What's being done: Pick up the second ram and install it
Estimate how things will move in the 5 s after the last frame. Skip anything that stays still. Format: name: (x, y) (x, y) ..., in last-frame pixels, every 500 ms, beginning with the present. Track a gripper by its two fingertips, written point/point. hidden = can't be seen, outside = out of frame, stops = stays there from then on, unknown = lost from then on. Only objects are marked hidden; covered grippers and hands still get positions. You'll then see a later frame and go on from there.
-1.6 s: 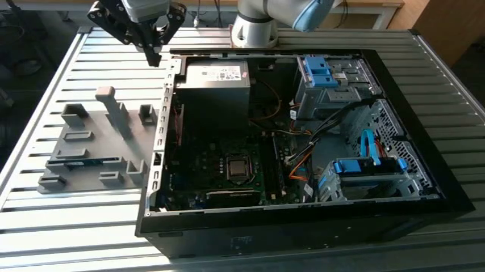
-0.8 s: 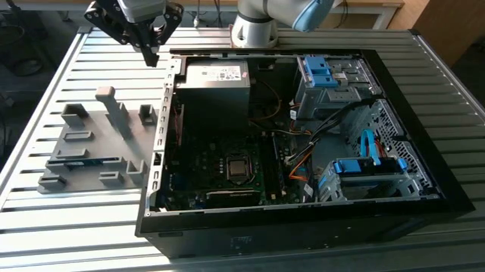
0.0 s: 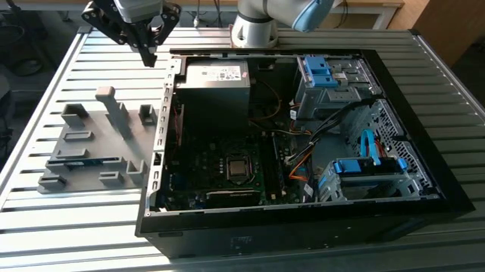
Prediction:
gripper: (152, 65)/(152, 65) (147, 65)/(146, 65) (145, 65)/(145, 65) (146, 66)/(142, 65) (147, 66)/(138, 66) (143, 66)/(139, 66) (136, 66)/(135, 66) (133, 66)/(132, 66) (131, 66)/(131, 66) stops

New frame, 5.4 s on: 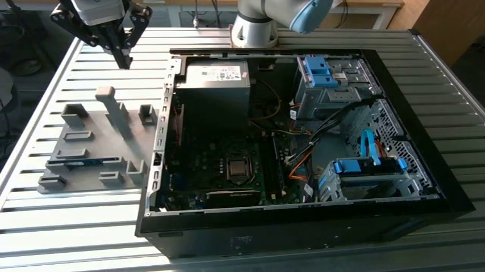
gripper: (128, 67)/(127, 66) (126, 67)/(126, 67) (125, 67)/(124, 67) (123, 67)/(123, 67) (122, 67)/(122, 67) (121, 67)/(120, 67) (119, 67)/(119, 67) (118, 67)/(118, 67) (117, 67)/(116, 67) stops

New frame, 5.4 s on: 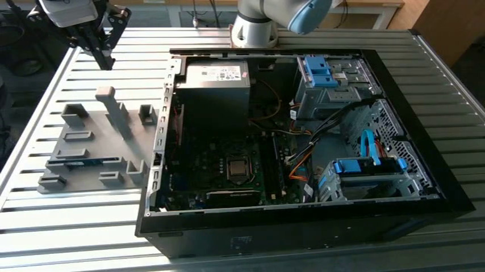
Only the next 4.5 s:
gripper: (110, 68)/(109, 68) (108, 68)/(108, 68) (107, 68)/(107, 68) (106, 68)/(105, 68) (104, 68)/(104, 68) (103, 68)/(103, 68) (102, 68)/(101, 68) (100, 68)/(100, 68) stops

